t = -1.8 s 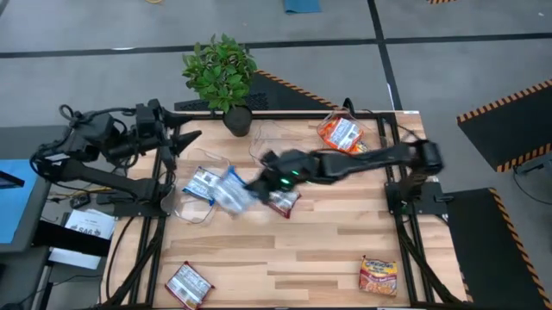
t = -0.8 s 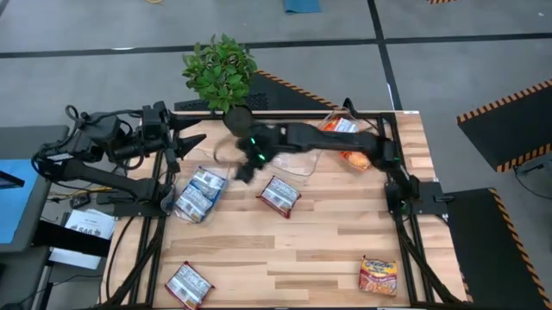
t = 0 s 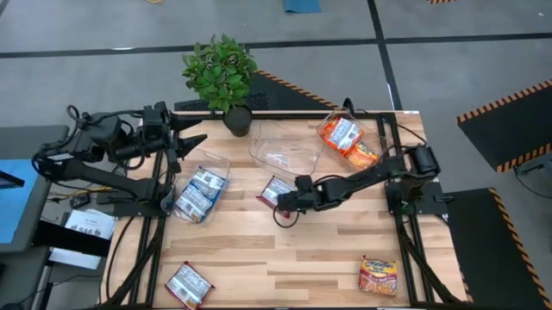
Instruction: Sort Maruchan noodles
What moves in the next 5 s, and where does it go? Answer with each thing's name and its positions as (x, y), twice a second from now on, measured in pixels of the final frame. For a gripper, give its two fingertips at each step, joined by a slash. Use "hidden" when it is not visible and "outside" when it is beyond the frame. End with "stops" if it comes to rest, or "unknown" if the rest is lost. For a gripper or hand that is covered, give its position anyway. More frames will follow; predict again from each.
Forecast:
dark red and white noodle packet: (279, 196) (278, 190) (277, 182) (277, 170) (277, 158) (277, 153) stops
red and yellow noodle packet: (378, 276) (378, 276) (378, 276) (378, 276) (378, 276) (378, 277) (380, 278) (377, 277) (336, 218) (298, 151) (303, 156)
robot's left gripper: (203, 119)/(208, 134) (204, 119)/(209, 134) (208, 121)/(213, 135) (214, 123)/(219, 137) stops
robot's right gripper: (282, 201)/(296, 200) (287, 205)/(287, 205) (302, 150)/(302, 150) (284, 144)/(290, 144) (318, 184)/(326, 178) (370, 251)/(383, 245) (361, 265)/(375, 259) (367, 265)/(368, 264) (317, 214)/(318, 214) (300, 141)/(300, 141) (300, 148)/(301, 148)

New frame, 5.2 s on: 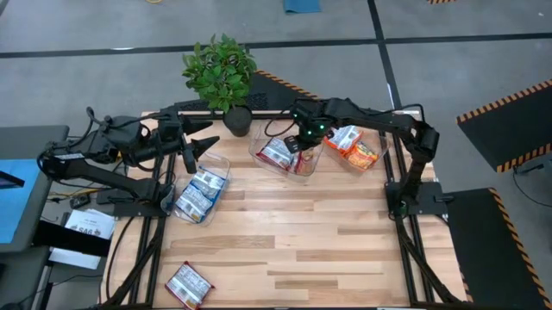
dark red and white noodle packet: (189, 286) (189, 286) (189, 286) (189, 287) (191, 285) (200, 272) (208, 259) (214, 252) (215, 254) (216, 257) (256, 195)
robot's left gripper: (213, 122)/(219, 135) (213, 124)/(219, 138) (218, 217)/(216, 231) (190, 262)/(183, 276) (195, 266)/(188, 279) (191, 272)/(191, 273) (202, 247)/(202, 247) (222, 223)/(222, 223) (225, 232)/(221, 245) (225, 244)/(223, 248) (254, 189)/(254, 189)
robot's right gripper: (298, 150)/(302, 149) (297, 135)/(306, 132) (332, 169)/(340, 161) (337, 170)/(345, 162) (333, 170)/(342, 163) (334, 170)/(343, 163) (333, 169)/(342, 162) (332, 168)/(341, 161) stops

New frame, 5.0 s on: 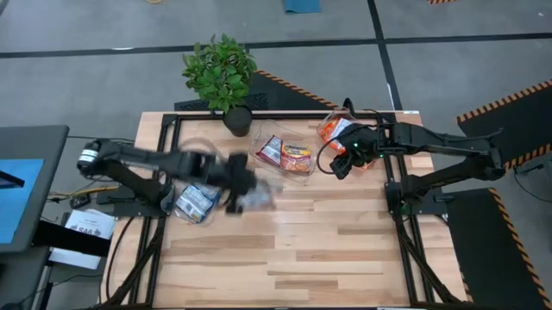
dark red and white noodle packet: (256, 195) (276, 148) (275, 143) stops
robot's left gripper: (254, 189)/(254, 189) (277, 130)/(277, 130) (274, 129)/(280, 135) (271, 146)/(274, 158) (228, 168)/(229, 169) (217, 172)/(217, 172) (218, 172)/(218, 172) (220, 180)/(220, 180) stops
robot's right gripper: (331, 165)/(340, 158) (326, 157)/(335, 150) (326, 155)/(335, 148) (338, 150)/(345, 141) (339, 156)/(343, 150) (354, 171)/(354, 171) (351, 170)/(351, 169) (350, 179)/(350, 179) (351, 189)/(351, 189) stops

